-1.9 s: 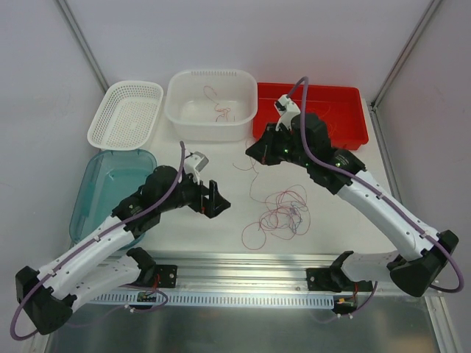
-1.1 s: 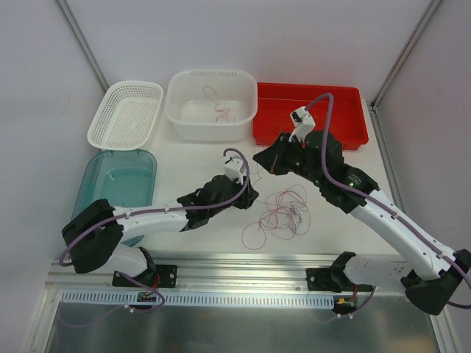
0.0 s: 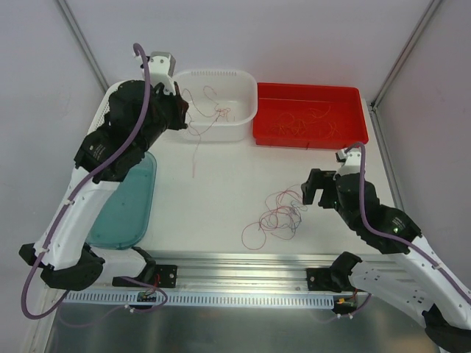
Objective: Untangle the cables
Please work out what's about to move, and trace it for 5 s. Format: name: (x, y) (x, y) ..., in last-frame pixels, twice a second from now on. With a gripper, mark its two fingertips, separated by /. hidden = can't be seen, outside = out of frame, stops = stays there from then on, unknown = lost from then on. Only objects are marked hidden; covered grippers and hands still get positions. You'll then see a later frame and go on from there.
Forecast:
thin red cable: (200, 124) (156, 133) (113, 152) (120, 190) (117, 192) stops
thin red cable: (283, 214) (283, 214) (283, 214) (283, 214) (283, 214) (283, 214) (284, 211) (285, 204) (274, 187) (266, 189) (270, 189)
robot's left gripper: (187, 103)/(187, 103) (115, 96)/(116, 95) (90, 127)/(91, 127) (103, 188)/(105, 187) (91, 196)/(115, 177) (123, 177)/(149, 165) (169, 202)/(191, 200) (176, 207)/(196, 204) (186, 190)/(206, 192) (223, 191)/(245, 196) (248, 199)/(268, 200)
robot's right gripper: (304, 185)/(332, 184) (296, 192)/(324, 190) (294, 196)/(321, 194) (291, 199)/(317, 196) (287, 202)/(313, 199) (288, 207)/(313, 205) (299, 196)/(311, 198) (296, 174)/(296, 174) (272, 137)/(272, 137) (257, 145)/(257, 145) (268, 147)/(268, 147)

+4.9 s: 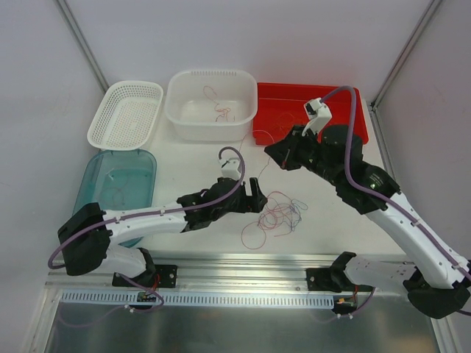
thin red cable: (269, 189) (272, 192) (275, 203) (255, 197) (240, 177) (185, 147) (139, 164) (115, 189) (120, 200) stops
thin red cable: (267, 219) (267, 219) (266, 220) (258, 218) stops
robot's left gripper: (246, 197)/(266, 199) (267, 200)/(274, 200) (262, 195)/(263, 196) (241, 170)/(242, 170) (228, 143)/(229, 143) (172, 109)/(173, 109) (113, 126)/(114, 126) (107, 170)/(109, 169) (98, 188)/(126, 177) (154, 179)/(181, 175) (219, 189)/(243, 190)
robot's right gripper: (267, 147)/(267, 147) (273, 153)/(273, 153) (282, 170)/(296, 169) (289, 201)/(308, 201) (274, 207)/(292, 207) (277, 213)/(294, 214) (284, 211)/(302, 213) (287, 213)/(306, 214) (286, 212)/(305, 213) (282, 213)/(301, 213) (279, 212)/(298, 212)

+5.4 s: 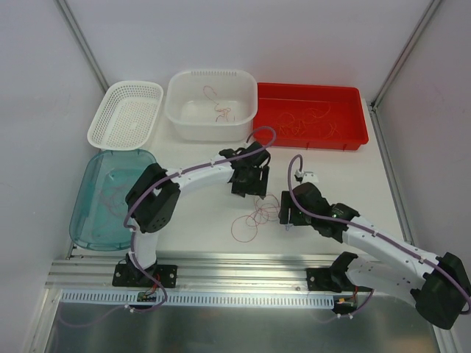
thin red cable: (257, 216) (256, 211) (256, 206) (242, 188) (183, 178) (177, 188) (182, 204) (184, 207) (186, 209) (192, 210) (197, 189)
thin dark purple cable: (288, 216) (286, 216) (285, 215) (289, 210) (315, 193) (307, 201) (300, 216) stops
robot's left gripper: (246, 195)/(263, 197) (258, 204)/(262, 204) (253, 184)/(254, 184) (207, 157)/(208, 157) (148, 150)/(148, 150) (175, 165)/(176, 165) (201, 188)/(203, 188) (196, 192)/(220, 191) (191, 199)/(215, 203) (202, 205)/(203, 205) (201, 180)/(202, 180)
robot's right gripper: (280, 215)/(298, 214) (278, 216)/(296, 216) (283, 223)/(288, 223) (295, 221)/(295, 221) (321, 204)/(321, 204) (311, 210)/(311, 210) (300, 216)/(312, 219) (297, 213)/(317, 216) stops

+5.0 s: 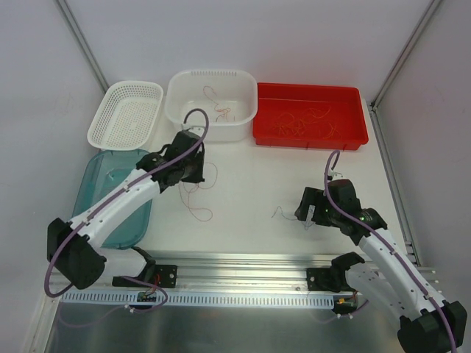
thin red cable: (197, 188) (151, 140) (129, 176) (133, 187) (134, 190) (134, 190) (134, 190) (134, 188) (124, 192) (123, 196) (124, 196)
robot's left gripper: (200, 175)/(201, 175) (138, 114)/(139, 114) (73, 130)/(74, 130) (101, 193)/(116, 184) (120, 187)/(143, 171) (158, 194)/(174, 176) (170, 193)/(177, 179) (174, 180)/(174, 180) (129, 165)/(130, 164) (111, 199)/(125, 179) (116, 187)/(136, 168)

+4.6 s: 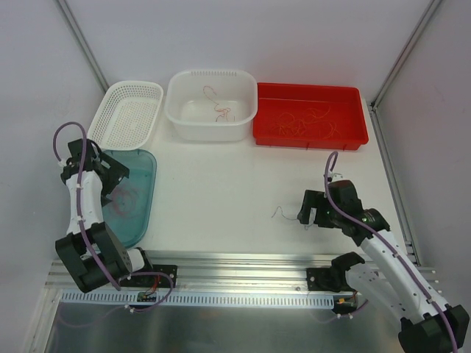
thin dark purple cable: (300, 217) (300, 217) (298, 217) (288, 216) (268, 213) (260, 213) (254, 218) (251, 218) (249, 214) (227, 181) (188, 143)
robot's left gripper: (109, 199)/(125, 177) (122, 186)/(144, 169) (165, 192)/(187, 184) (208, 209)/(231, 207) (232, 210)/(256, 206) (243, 210)/(262, 204) (246, 207)/(262, 203) (250, 208)/(261, 206) (255, 205)/(256, 205) (231, 174)/(231, 174) (151, 109)/(152, 109)
robot's right gripper: (299, 216)/(323, 219) (301, 212)/(326, 216) (301, 214)/(316, 217) (292, 215)/(292, 215) (270, 207)/(270, 207) (263, 206)/(263, 206) (253, 219)/(253, 219) (247, 222)/(247, 222) (246, 225)/(253, 219) (265, 214)/(285, 198) (284, 208)/(308, 196)

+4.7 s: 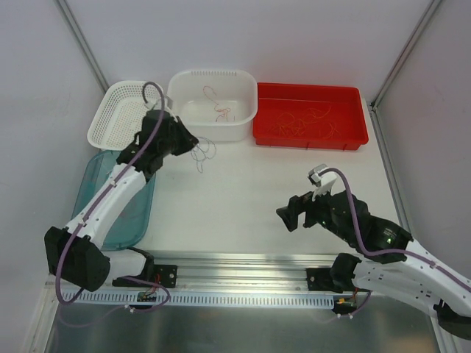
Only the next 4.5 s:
thin red cable: (114, 193) (114, 193) (114, 193) (114, 193) (114, 193) (114, 193) (116, 194) (122, 196) stops
thin dark purple cable: (203, 152) (175, 135) (147, 118) (133, 110) stops
robot's left gripper: (196, 140)/(197, 140) (129, 107)/(130, 107) (118, 119)/(129, 101) (108, 137)/(122, 117) (104, 176)/(119, 159) (105, 195)/(117, 181) (118, 192)/(121, 189) (130, 189)/(131, 188) (113, 190)/(133, 173) (119, 175)/(147, 165)
robot's right gripper: (278, 210)/(300, 197) (286, 206)/(311, 195) (285, 208)/(310, 195) (290, 209)/(316, 197) (299, 213)/(324, 203) (302, 214)/(327, 205) (299, 216)/(324, 206) (298, 215)/(323, 206) (299, 212)/(324, 202) (318, 198)/(348, 191)

